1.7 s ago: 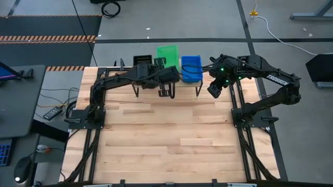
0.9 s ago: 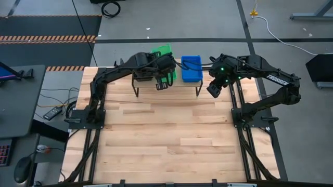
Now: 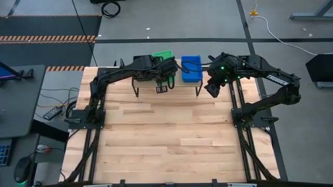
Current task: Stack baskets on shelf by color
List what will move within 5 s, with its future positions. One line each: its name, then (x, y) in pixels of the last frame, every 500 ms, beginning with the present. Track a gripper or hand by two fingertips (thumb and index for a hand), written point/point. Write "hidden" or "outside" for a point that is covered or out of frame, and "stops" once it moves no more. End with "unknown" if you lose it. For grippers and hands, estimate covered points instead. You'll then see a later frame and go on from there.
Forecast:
robot's left gripper: (164, 76)/(164, 77) (165, 75)/(165, 77) (164, 73)/(164, 76) (162, 75)/(163, 78) (165, 73)/(166, 81) (168, 80)/(168, 85) (171, 80)/(171, 81) (171, 77)/(171, 78) stops

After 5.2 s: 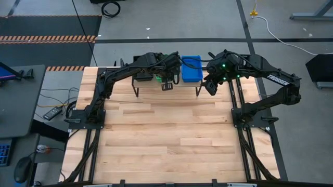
robot's left gripper: (170, 74)/(171, 77) (170, 73)/(171, 78) (170, 73)/(170, 78) (170, 76)/(171, 81) (172, 80)/(172, 82) (172, 80)/(172, 81) (171, 77)/(171, 80) (171, 78)/(171, 83) (175, 75)/(176, 80) (178, 80)/(178, 80) (177, 89)/(177, 89)
robot's right gripper: (201, 85)/(204, 80) (201, 85)/(204, 80) (201, 85)/(204, 80) (201, 85)/(204, 80) (201, 85)/(204, 80) (201, 85)/(204, 80) (201, 85)/(204, 80) (201, 85)/(204, 80) (201, 84)/(204, 79) (211, 79)/(212, 77) (219, 82)/(219, 82)

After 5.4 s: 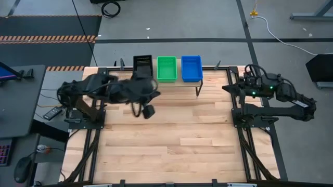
robot's left gripper: (161, 93)/(161, 93) (144, 101)/(144, 101) (133, 102)/(133, 102) (125, 104)/(125, 104) (129, 103)/(129, 103) (136, 112)/(136, 112) stops
robot's right gripper: (221, 87)/(221, 87) (215, 95)/(215, 95) (215, 87)/(215, 87) (218, 86)/(218, 86) (218, 91)/(218, 90) (208, 105)/(208, 105) (206, 108)/(206, 108) stops

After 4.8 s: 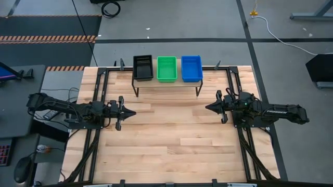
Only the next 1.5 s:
human hand: outside (1, 183)/(9, 170) (8, 176)/(17, 162) (10, 174)/(19, 161)

